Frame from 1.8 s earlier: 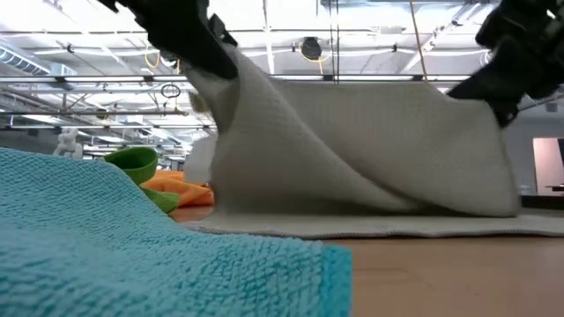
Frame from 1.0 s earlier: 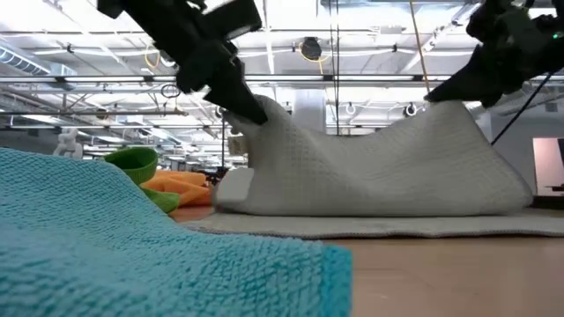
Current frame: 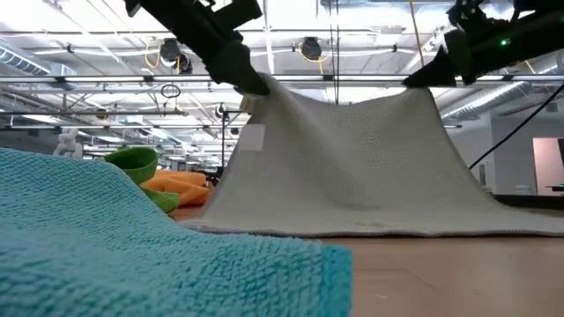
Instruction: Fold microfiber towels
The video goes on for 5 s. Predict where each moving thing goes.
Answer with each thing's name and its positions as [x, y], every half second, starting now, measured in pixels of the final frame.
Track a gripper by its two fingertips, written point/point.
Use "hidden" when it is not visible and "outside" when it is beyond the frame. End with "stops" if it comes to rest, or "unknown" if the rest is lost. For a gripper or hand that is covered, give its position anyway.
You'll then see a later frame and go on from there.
gray waffle towel: [352, 176] [352, 180] [357, 179] [375, 187] [377, 189] [378, 193] [374, 201] [371, 204] [367, 201] stops
robot's left gripper: [269, 93]/[269, 93] [253, 111]/[253, 111] [253, 106]/[252, 106] [265, 136]/[265, 136] [262, 147]/[261, 146] [261, 159]/[260, 159] [261, 172]/[260, 172] [264, 164]/[262, 164] [260, 155]/[260, 155] [253, 149]/[253, 149] [253, 149]/[253, 149]
robot's right gripper: [406, 82]/[406, 82] [418, 103]/[418, 103] [454, 125]/[454, 125] [491, 153]/[491, 153] [510, 170]/[510, 170] [522, 167]/[521, 168] [551, 155]/[537, 172] [551, 151]/[534, 171] [540, 153]/[524, 171] outside outside

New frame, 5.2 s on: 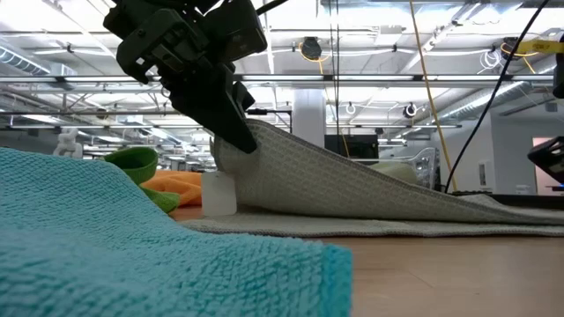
gray waffle towel: [366, 199] [364, 195] [362, 192] [367, 206] [370, 216] stops
robot's left gripper: [254, 149]/[253, 149] [255, 141]/[255, 141] [255, 131]/[254, 130] [254, 132]/[251, 130] [232, 142]/[223, 136] [257, 150]/[254, 150] [256, 164]/[255, 163] [240, 184]/[239, 185] [235, 199]/[231, 197] [236, 203]/[235, 202] [238, 213]/[235, 214]
robot's right gripper: outside outside outside outside outside outside outside [522, 112]/[502, 134] [450, 108]/[435, 120] [384, 121]/[378, 129] [356, 130]/[355, 135]

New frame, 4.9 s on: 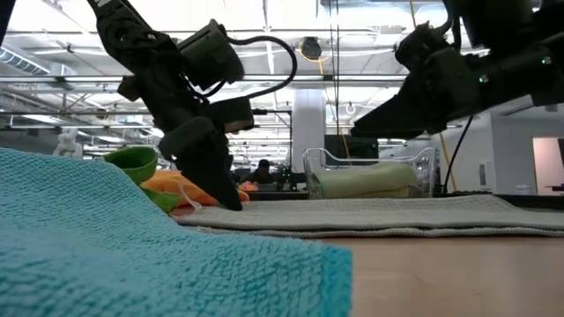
gray waffle towel: [370, 217] [370, 217] [370, 217] [370, 217] [370, 217] [370, 217] [369, 216] [367, 215] [366, 214] [361, 203] [361, 197]
teal microfiber towel: [141, 251] [141, 251] [141, 251] [141, 251] [141, 251] [141, 251] [145, 253] [148, 255] stops
green towel: [132, 178] [132, 178] [132, 178] [132, 178] [132, 178] [132, 178] [122, 180] [112, 182] [101, 184] [106, 180] [106, 180]
robot's left gripper: [239, 214]/[236, 214] [237, 214]/[236, 214] [238, 212]/[238, 212] [248, 158]/[253, 157] [237, 114]/[229, 103] [229, 140]/[199, 143] [217, 218]/[190, 249] [209, 243]/[199, 252] [211, 195]/[210, 195] [247, 150]/[246, 150] [266, 126]/[266, 125]
robot's right gripper: [358, 128]/[357, 133] [341, 123]/[342, 128] [352, 133]/[352, 140] [434, 146]/[423, 152] [561, 153]/[511, 160] [517, 110]/[478, 128] [476, 82]/[448, 103] [440, 95]/[417, 117] [354, 108]/[347, 124] [258, 147]/[265, 146] [267, 170]/[269, 167]

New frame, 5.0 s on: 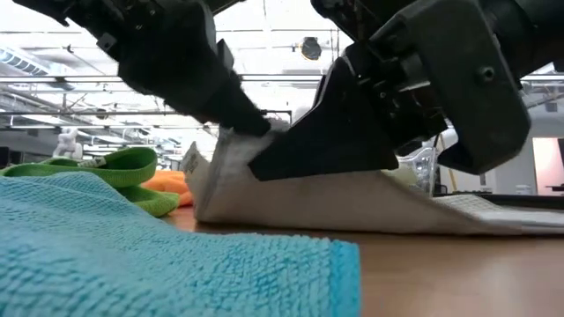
gray waffle towel: [361, 197] [361, 194] [362, 193] [363, 193] [364, 194] [367, 194] [404, 183] [419, 176] [419, 171] [421, 171] [413, 137]
teal microfiber towel: [152, 257] [152, 257] [152, 257] [152, 257] [152, 257] [152, 257] [148, 261] [144, 259] [139, 255] [137, 252] [143, 254]
green towel: [106, 180] [106, 180] [106, 181] [106, 181] [106, 181] [106, 180] hidden [93, 186] [95, 188] [95, 189] [101, 184]
robot's left gripper: [266, 126]/[266, 125] [247, 116]/[222, 107] [263, 155]/[261, 164] [264, 167]/[264, 168] [264, 169]/[263, 170] [264, 161]/[260, 164] [240, 149]/[220, 188] [236, 163]/[219, 206] [249, 185]/[242, 210] [242, 186]/[234, 207] [252, 135]/[251, 136]
robot's right gripper: [267, 170]/[269, 167] [286, 182]/[286, 181] [290, 173]/[290, 173] [282, 142]/[287, 140] [273, 121]/[274, 121] [287, 111]/[287, 111] [396, 64]/[395, 65] [406, 71]/[405, 72] [411, 59]/[410, 59] [413, 65]/[413, 66] [409, 36]/[409, 36]

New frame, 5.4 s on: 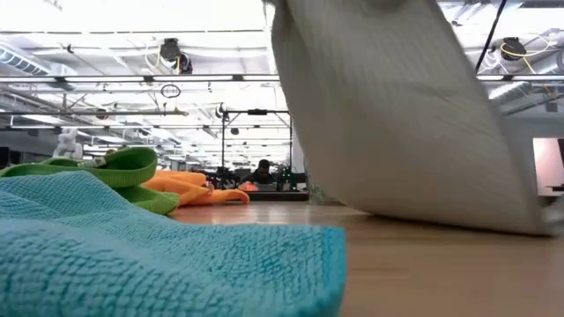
gray waffle towel: [405, 106] [355, 84] [339, 88] [360, 112] [398, 136] [374, 99] [365, 96] [387, 143] [399, 184] [401, 202] [401, 219]
robot's left gripper: outside outside outside outside outside outside outside outside [296, 101]/[297, 101] [302, 137]/[302, 136] [299, 153]/[305, 148]
robot's right gripper: outside outside outside outside outside outside outside outside [459, 104]/[458, 105] [434, 154]/[434, 154] [424, 168]/[422, 170]

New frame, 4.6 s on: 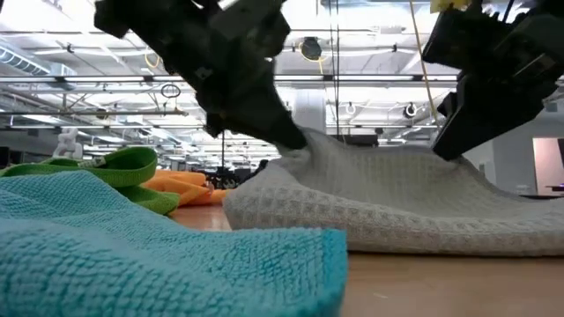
gray waffle towel: [401, 204] [401, 223] [401, 223] [403, 223] [403, 223] [405, 223] [407, 224] [403, 180] [390, 180] [381, 196] [378, 201]
robot's left gripper: [301, 147]/[301, 147] [298, 154]/[306, 149] [302, 162]/[308, 161] [288, 202]/[290, 204] [279, 106]/[275, 104] [292, 189]/[278, 222] [289, 231]/[279, 248] [286, 184]/[284, 185] [285, 160]/[284, 159] [286, 180]/[287, 180] [312, 144]/[318, 141]
robot's right gripper: [433, 160]/[433, 160] [420, 163]/[418, 167] [383, 124]/[379, 131] [391, 212]/[391, 212] [444, 125]/[435, 131] outside/[530, 168] outside/[532, 218] outside/[554, 178] [478, 133]/[475, 134] [439, 168]/[435, 167] [434, 182]/[430, 176]

